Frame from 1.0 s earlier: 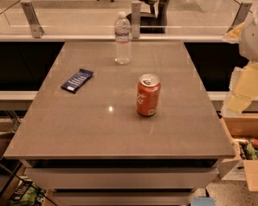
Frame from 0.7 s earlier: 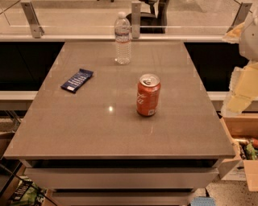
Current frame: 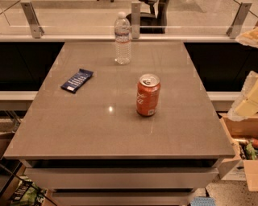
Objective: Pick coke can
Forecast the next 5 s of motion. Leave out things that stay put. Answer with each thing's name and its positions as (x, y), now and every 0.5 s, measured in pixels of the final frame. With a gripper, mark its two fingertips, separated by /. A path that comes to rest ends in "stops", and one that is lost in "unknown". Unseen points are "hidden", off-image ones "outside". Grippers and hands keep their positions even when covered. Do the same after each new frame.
white gripper with yellow fingers: (231, 117)/(237, 39) (224, 115)/(238, 39) (213, 111)/(229, 41) (198, 107)/(214, 44) (179, 107)/(195, 49) (166, 106)/(182, 52) (156, 106)/(173, 55) (146, 107)/(164, 59) (137, 109)/(156, 62) (134, 98)/(146, 69) (132, 92)/(141, 71)

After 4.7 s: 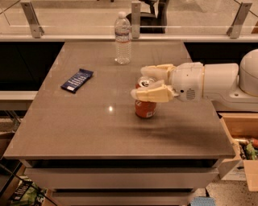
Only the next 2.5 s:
red coke can: (146, 97) (145, 97) (144, 97) (141, 92) (136, 79) (131, 66)
white gripper with yellow fingers: (133, 94)/(143, 71) (132, 91)/(140, 71) (131, 89)/(137, 71) (127, 81)/(133, 66) (119, 64)/(125, 49) (111, 47)/(118, 33)

